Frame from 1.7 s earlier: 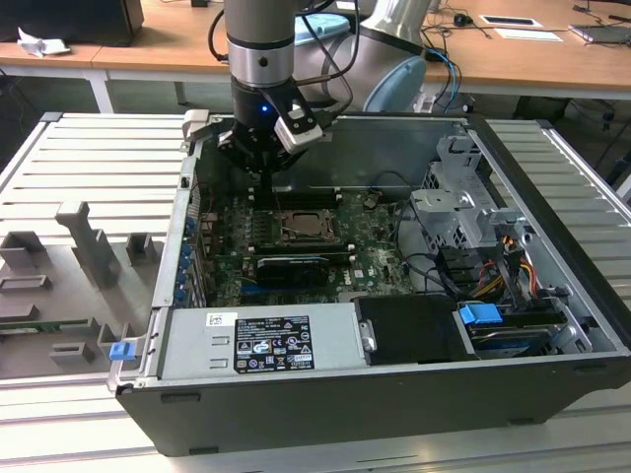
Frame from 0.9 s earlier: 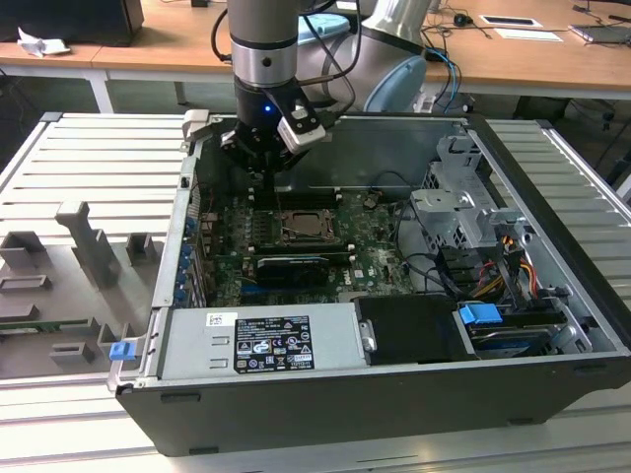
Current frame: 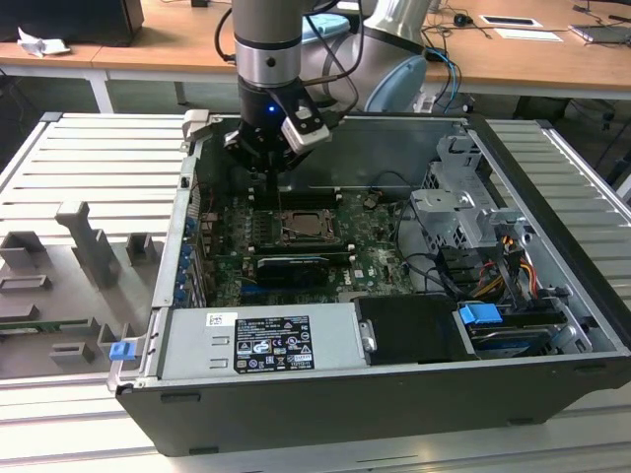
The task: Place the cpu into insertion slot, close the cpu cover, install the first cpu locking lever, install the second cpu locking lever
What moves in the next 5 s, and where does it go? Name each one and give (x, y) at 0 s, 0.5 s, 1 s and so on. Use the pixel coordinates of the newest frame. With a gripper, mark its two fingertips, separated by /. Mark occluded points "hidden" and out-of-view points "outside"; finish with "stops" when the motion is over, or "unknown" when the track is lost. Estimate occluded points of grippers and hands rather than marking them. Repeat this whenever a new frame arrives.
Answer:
first metal CPU locking lever: (280, 200) (281, 200) (282, 200) (290, 201) (302, 202) stops
gripper: (273, 194)/(272, 195) (274, 194)/(274, 194) (278, 194)/(278, 194) (284, 194)/(284, 194) (288, 195)/(288, 195) (290, 195)/(290, 195) (291, 195)/(291, 195) (292, 195)/(292, 195) (292, 194)/(292, 194) (297, 194)/(296, 194) (298, 199)/(298, 199)

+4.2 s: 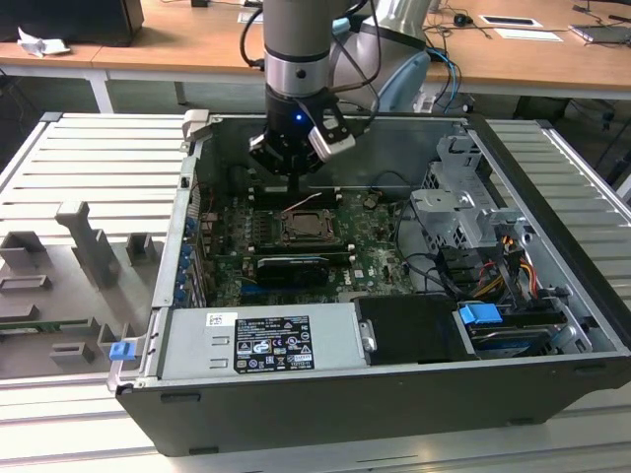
gripper: (294, 195)/(293, 195) (298, 196)/(297, 196) (299, 201)/(299, 201) (301, 201)/(301, 201) (303, 201)/(302, 202) (305, 201)/(305, 201) (309, 201)/(309, 201) (310, 202)/(310, 202) stops

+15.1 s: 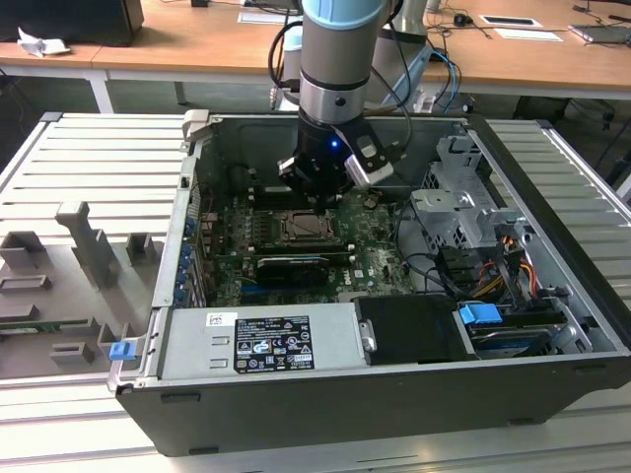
gripper: (320, 215)/(320, 215) (321, 218)/(320, 218) (321, 219)/(320, 219) (321, 222)/(321, 222) (322, 226)/(322, 226) (323, 230)/(322, 230) (323, 233)/(323, 233) (323, 236)/(323, 236) (312, 237)/(312, 237) (303, 238)/(302, 238) (299, 242)/(299, 242)

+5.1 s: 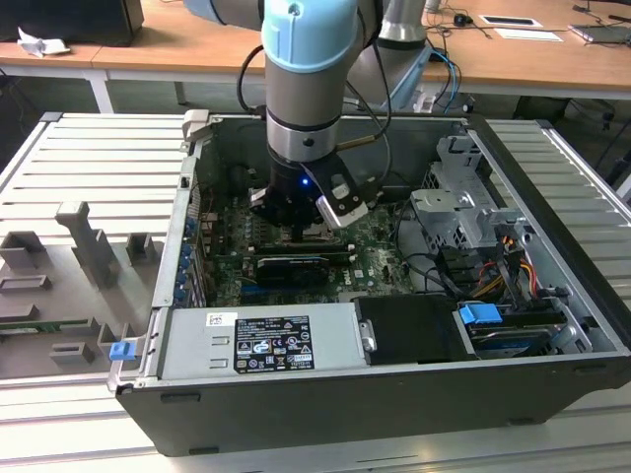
gripper: (298, 242)/(297, 242) (295, 243)/(294, 243) (288, 244)/(287, 244) (287, 245)/(286, 245) (282, 246)/(282, 246) (282, 247)/(282, 247) (282, 245)/(281, 245) (282, 245)/(281, 245) (281, 241)/(281, 241) (281, 238)/(281, 238) (281, 235)/(281, 235)

